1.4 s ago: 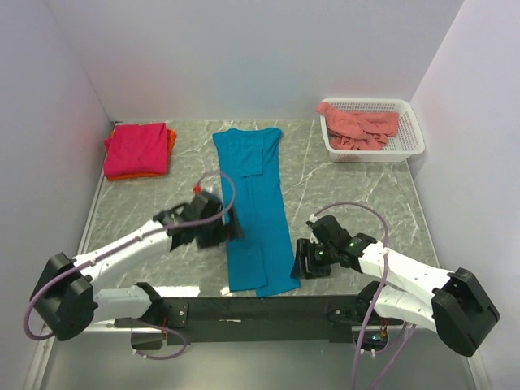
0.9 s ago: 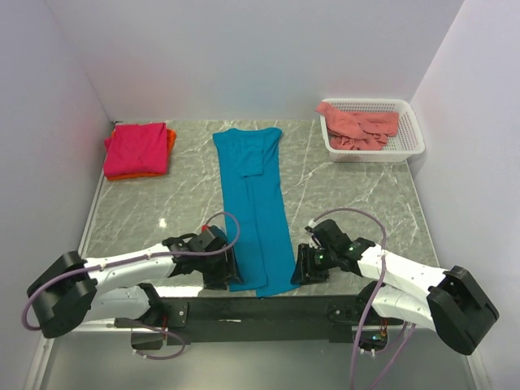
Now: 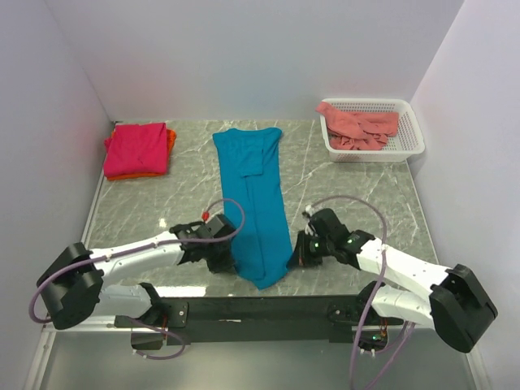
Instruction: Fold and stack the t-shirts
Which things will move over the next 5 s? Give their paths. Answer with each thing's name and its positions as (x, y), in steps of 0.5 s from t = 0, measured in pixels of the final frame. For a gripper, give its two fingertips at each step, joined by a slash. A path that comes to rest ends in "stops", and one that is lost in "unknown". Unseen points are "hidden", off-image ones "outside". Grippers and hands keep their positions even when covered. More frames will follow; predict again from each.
teal t-shirt: (254, 205) (251, 181) (251, 177) (251, 176) (251, 175) (251, 175) (251, 175) (251, 180) (251, 187) (250, 190) (248, 185)
robot's left gripper: (235, 270)/(235, 270) (230, 205)/(230, 205) (227, 190)/(227, 190) (228, 187)/(228, 187) (219, 186)/(239, 178) (212, 217)/(235, 207) (224, 222)/(234, 217) (232, 220)/(232, 220) (230, 259)/(230, 259) (224, 206)/(224, 206) (218, 176)/(218, 176)
robot's right gripper: (287, 266)/(287, 266) (277, 198)/(277, 198) (271, 180)/(271, 180) (272, 179)/(272, 179) (266, 173)/(276, 177) (277, 204)/(289, 208) (280, 213)/(285, 215) (282, 220)/(282, 220) (294, 250)/(294, 250) (288, 195)/(288, 195) (281, 169)/(281, 169)

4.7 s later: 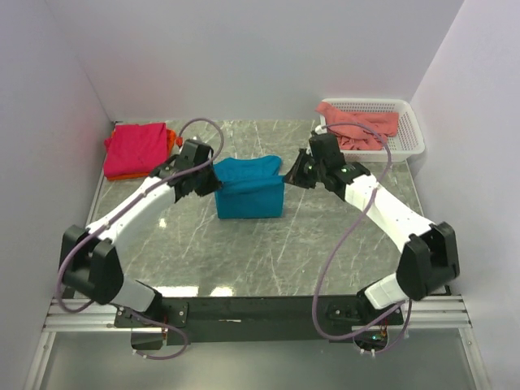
teal t-shirt: (249, 188) (247, 183) (246, 181) (247, 181) (248, 181) (239, 178) (200, 163) (170, 148) (158, 139) (155, 142) (155, 146)
robot's left gripper: (220, 187)/(220, 187) (218, 166)/(218, 166) (209, 166)/(225, 158) (201, 181)/(223, 170) (210, 178)/(225, 173) (220, 173)/(220, 173) (180, 147)/(180, 147) (151, 122)/(151, 122) (143, 106)/(143, 106) (132, 113)/(132, 113) (100, 131)/(126, 130)
robot's right gripper: (284, 179)/(284, 179) (279, 159)/(279, 159) (270, 150)/(281, 156) (282, 171)/(299, 178) (291, 195)/(308, 201) (297, 200)/(314, 205) (301, 202)/(320, 206) stops

